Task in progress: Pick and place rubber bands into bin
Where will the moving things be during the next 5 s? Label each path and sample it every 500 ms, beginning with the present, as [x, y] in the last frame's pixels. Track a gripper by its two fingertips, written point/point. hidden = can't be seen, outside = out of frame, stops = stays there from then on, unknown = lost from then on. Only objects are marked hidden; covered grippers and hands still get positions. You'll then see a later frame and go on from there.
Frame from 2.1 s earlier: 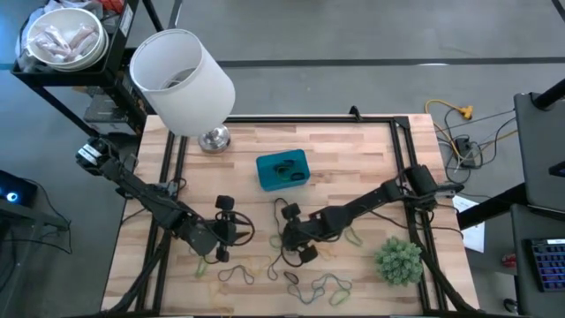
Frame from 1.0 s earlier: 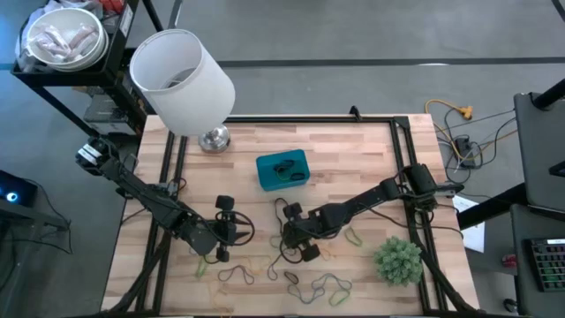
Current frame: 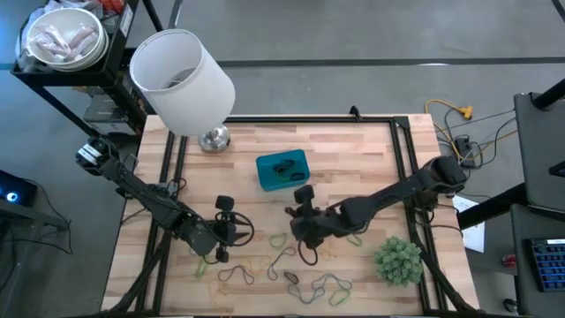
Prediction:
green rubber band: [288, 213] [280, 185] [277, 173] stops
robot's left gripper: [249, 225]/[249, 231] [250, 225]/[249, 231] [250, 225]/[249, 231] [250, 225]/[249, 231] [249, 225]/[249, 231] [249, 224]/[248, 231] [240, 227]/[240, 233] [231, 234]/[231, 240] [225, 233]/[225, 239] [222, 236]/[223, 242] [219, 237]/[220, 243]
robot's right gripper: [291, 212]/[291, 212] [288, 180]/[288, 180] [289, 158]/[289, 158] [288, 157]/[288, 157] [290, 164]/[290, 161] [297, 176]/[297, 170] [310, 217]/[308, 214] [315, 237]/[314, 234] [327, 217]/[326, 214] [353, 215]/[352, 213] [362, 215]/[361, 213]

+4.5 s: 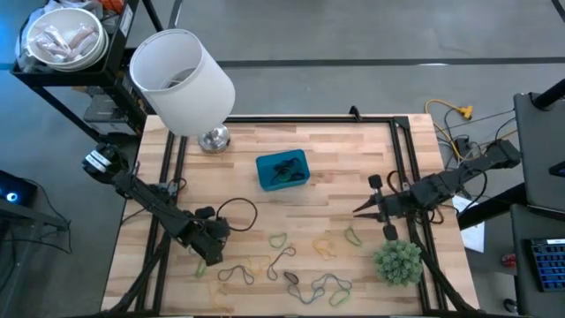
robot's left gripper: [222, 236]/[223, 242] [219, 237]/[220, 243] [217, 243]/[217, 243] [226, 244]/[226, 244] [227, 242]/[227, 242] [223, 245]/[223, 245] [218, 244]/[218, 246] [217, 246]/[218, 251] [216, 247]/[217, 250] [217, 249]/[217, 249] [223, 241]/[223, 241]

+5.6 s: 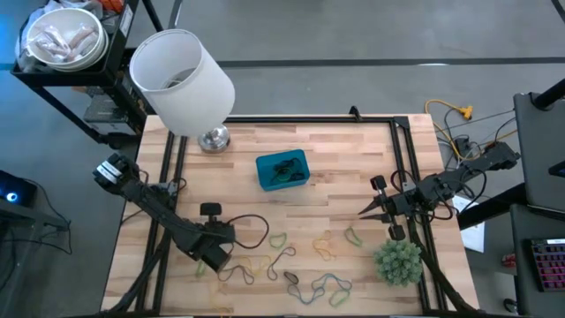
green rubber band: hidden [240, 215] [247, 195] [252, 166] [282, 157] [290, 163] hidden hidden [288, 166] stops
robot's left gripper: [223, 228]/[223, 228] [234, 213]/[234, 213] [244, 187]/[244, 187] [247, 160]/[247, 160] [277, 149]/[277, 149] [282, 152]/[282, 152] [287, 159]/[287, 159] [287, 158]/[288, 162] [280, 165]/[281, 172] [258, 205]/[260, 213] [246, 230]/[246, 237]
robot's right gripper: [359, 218]/[358, 215] [359, 218]/[358, 215] [359, 218]/[358, 215] [359, 218]/[358, 215] [359, 218]/[358, 215] [359, 218]/[358, 216] [359, 219]/[358, 216] [358, 218]/[357, 216] [358, 219]/[357, 216] [355, 220]/[354, 218] [341, 229]/[340, 227]

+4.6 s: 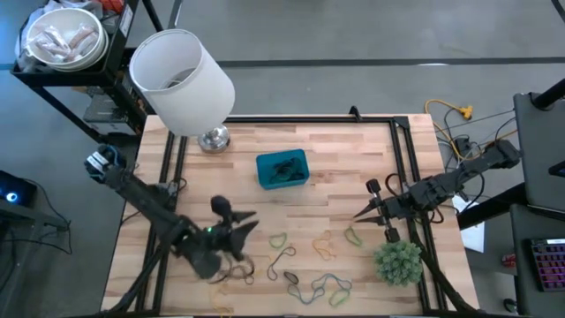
green rubber band: [353, 237] [353, 237] hidden hidden hidden hidden hidden hidden [297, 172] [290, 169] [280, 164]
robot's left gripper: [256, 212]/[258, 219] [245, 231]/[246, 238] stops
robot's right gripper: [354, 221]/[353, 219] [341, 229]/[340, 226] [348, 236]/[348, 232] [353, 238]/[354, 230] [354, 243]/[356, 232] [356, 241]/[358, 231] [355, 241]/[355, 241] [333, 227]/[333, 227] [313, 182]/[313, 182] [295, 157]/[295, 157] [289, 158]/[289, 157]

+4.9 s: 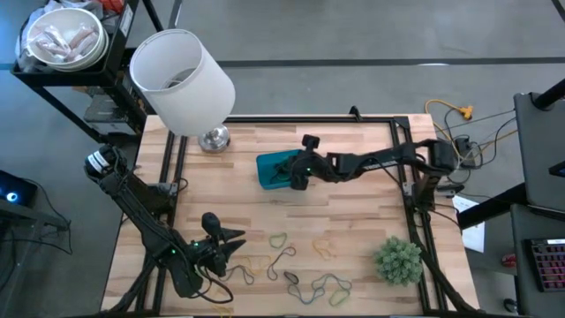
robot's left gripper: [244, 232]/[245, 239] [244, 232]/[245, 239] [244, 237]/[245, 245] [241, 259]/[240, 267] [209, 258]/[210, 265] [200, 251]/[201, 259] [200, 251]/[202, 258] [200, 253]/[202, 259] [202, 258]/[202, 258] [223, 238]/[223, 239] [250, 205]/[250, 205]
robot's right gripper: [290, 157]/[290, 157] [286, 160]/[286, 156] [290, 169]/[291, 161] [322, 204]/[321, 196] [337, 227]/[336, 220] stops

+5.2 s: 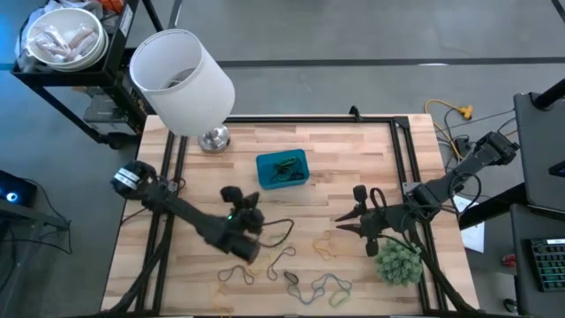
light green rubber band: [259, 200] [277, 175] [286, 167] [288, 170] stops
light green rubber band: [278, 240] [278, 240] [278, 240] [278, 240] [278, 240] [278, 240] [278, 240] [278, 240] [279, 234] [279, 225] [280, 219]
robot's left gripper: [258, 191]/[258, 191] [275, 161]/[275, 161] [275, 154]/[276, 156] [278, 157]/[279, 161] [280, 158]/[282, 163] [272, 200]/[272, 205] [273, 240]/[271, 245] [273, 239]/[272, 244] [272, 242]/[271, 246] [274, 229]/[274, 229] [277, 206]/[277, 206]

